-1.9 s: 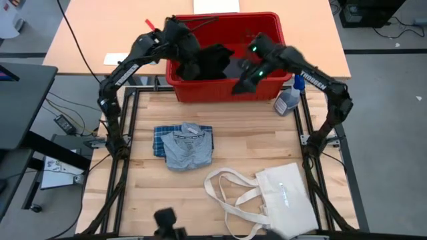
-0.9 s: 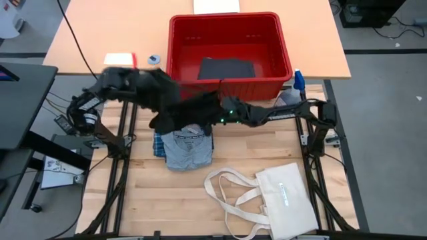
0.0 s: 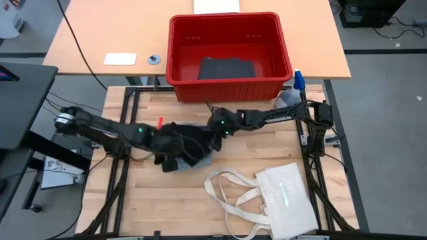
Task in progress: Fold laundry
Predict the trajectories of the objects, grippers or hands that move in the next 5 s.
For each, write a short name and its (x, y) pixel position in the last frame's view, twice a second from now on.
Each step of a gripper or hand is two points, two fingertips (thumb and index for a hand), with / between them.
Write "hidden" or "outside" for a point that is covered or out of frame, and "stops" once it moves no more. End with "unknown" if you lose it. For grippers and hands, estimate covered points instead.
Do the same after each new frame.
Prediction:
black garment: (187, 144) (183, 150) stops
hand on the left: outside outside outside outside outside (214, 213)/(203, 201) (206, 207)/(197, 195) (204, 212)/(195, 199) (204, 212)/(196, 200) (204, 213)/(197, 201) (201, 207)/(196, 198)
hand on the right: outside outside outside outside outside (271, 236)/(282, 225) (257, 211)/(268, 198) (254, 209)/(266, 196) (255, 211)/(266, 199) (255, 214)/(266, 201) (255, 213)/(263, 201)
robot's left gripper: (179, 149)/(179, 150) (179, 158)/(180, 171) (181, 135)/(184, 149) (198, 107)/(203, 121) (221, 67)/(228, 75) (215, 50)/(223, 55) (204, 62)/(212, 65) (196, 71)/(206, 72) (194, 72)/(205, 73) (199, 76)/(208, 77) (213, 74)/(214, 74)
robot's right gripper: (206, 142)/(208, 136) (222, 147)/(224, 141) (217, 148)/(219, 142) (224, 117)/(227, 112) (231, 76)/(233, 73) (235, 56)/(238, 54) (232, 58)/(237, 57) (239, 68)/(249, 67) (244, 75)/(256, 73) (238, 79)/(247, 78) (227, 77)/(230, 76)

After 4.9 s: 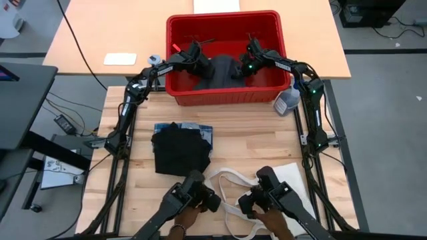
dark grey garment: (221, 73) (218, 64) (222, 51) (239, 87) (245, 110) (244, 126) (242, 141) stops
hand on the left: (202, 209)/(198, 200) (195, 199)/(187, 189) (193, 221)/(183, 210) outside outside outside outside outside outside outside outside
hand on the right: (254, 213)/(262, 202) (260, 211)/(269, 199) (288, 238)/(297, 226) outside outside outside outside outside outside outside outside
robot's left gripper: (212, 76)/(213, 76) (211, 54)/(211, 54) (216, 41)/(217, 41) (238, 84)/(238, 85) (241, 107)/(241, 107) (232, 131)/(232, 132) (219, 133)/(220, 135) (209, 128)/(215, 135) (215, 115)/(220, 124) (222, 126)/(222, 134) (217, 127)/(217, 131)
robot's right gripper: (229, 77)/(233, 77) (230, 65)/(231, 65) (239, 50)/(239, 50) (257, 96)/(257, 95) (268, 118)/(268, 117) (265, 144)/(265, 143) (264, 140)/(267, 139) (266, 132)/(271, 130) (269, 134)/(272, 131) (255, 131)/(254, 126) (243, 138)/(241, 135)

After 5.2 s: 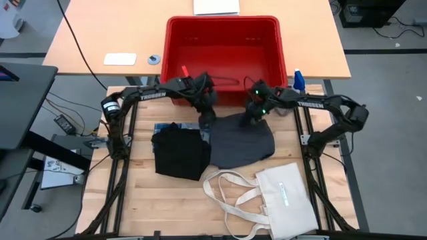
dark grey garment: (241, 140) (241, 140) (240, 140) (239, 140) (237, 139) (238, 137) (239, 134) (238, 133) (238, 133) (237, 133) (234, 134)
red plastic bin: (223, 61) (222, 46) stops
robot's left gripper: (214, 113)/(215, 117) (210, 97)/(211, 100) (222, 127)/(223, 132) (219, 124)/(221, 128) (218, 121)/(220, 125) (217, 118)/(219, 122) (221, 124)/(223, 128) (212, 119)/(215, 123) (209, 118)/(213, 122) (210, 122)/(212, 124) (208, 125)/(208, 125)
robot's right gripper: (238, 126)/(238, 122) (233, 100)/(234, 96) (253, 126)/(255, 122) (265, 137)/(271, 132) (254, 134)/(259, 130) (260, 127)/(261, 126) (246, 113)/(247, 112) (239, 115)/(240, 113) stops

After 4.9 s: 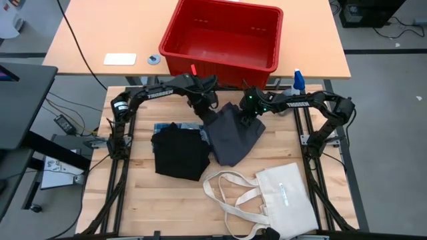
robot's left gripper: (209, 122)/(209, 122) (206, 138)/(208, 141) (209, 125)/(214, 132) (205, 122)/(207, 131) (186, 134)/(186, 141) (177, 141)/(176, 145) (173, 131)/(172, 135) (176, 135)/(175, 143) (184, 139)/(182, 147) (180, 138)/(181, 140) (179, 146)/(178, 155)
robot's right gripper: (239, 117)/(241, 112) (243, 115)/(246, 110) (247, 110)/(251, 104) (250, 101)/(255, 93) (217, 129)/(220, 122) (199, 155)/(205, 152) (196, 157)/(203, 153) (194, 148)/(201, 144) (194, 148)/(200, 143) (200, 153)/(207, 149) (206, 142)/(214, 138)

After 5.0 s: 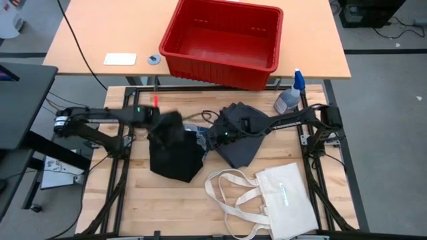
black garment: (176, 154) (176, 154) (176, 154) (176, 154) (175, 153) (174, 152) (173, 151) (171, 149) (170, 142) (167, 135) (165, 129)
robot's left gripper: (179, 146)/(178, 155) (193, 167)/(191, 180) (188, 167)/(187, 184) (188, 162)/(189, 173) (173, 154)/(173, 155) (160, 145)/(161, 146) (161, 145)/(162, 145) (162, 142)/(162, 143) (162, 131)/(162, 132) (144, 113)/(144, 113) (139, 106)/(139, 107)
robot's right gripper: (206, 142)/(214, 138) (210, 136)/(217, 132) (212, 140)/(218, 134) (212, 141)/(218, 135) (212, 144)/(215, 136) (199, 160)/(200, 151) (199, 165)/(199, 157) (193, 151)/(193, 151) (193, 138)/(193, 137) (191, 130)/(191, 130) (195, 120)/(195, 120)

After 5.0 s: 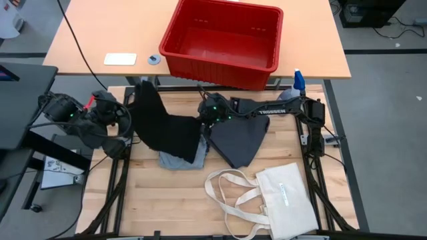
black garment: (165, 129) (164, 130) (163, 131) (164, 132) (168, 135) (173, 135) (176, 142) stops
robot's left gripper: (139, 106)/(139, 107) (140, 109)/(140, 109) (140, 112)/(141, 112) (145, 112)/(145, 112) (157, 115)/(158, 116) (179, 133)/(180, 134) (194, 146)/(194, 146) (196, 152)/(201, 160) (175, 126)/(182, 139) (160, 142)/(165, 154) (146, 131)/(153, 142)
robot's right gripper: (195, 120)/(195, 120) (192, 123)/(192, 123) (195, 124)/(197, 120) (182, 135)/(184, 128) (182, 135)/(184, 129) (188, 133)/(190, 127) (206, 132)/(208, 126) (223, 127)/(225, 121) (230, 118)/(232, 112) (215, 136)/(216, 130) (194, 133)/(195, 127)

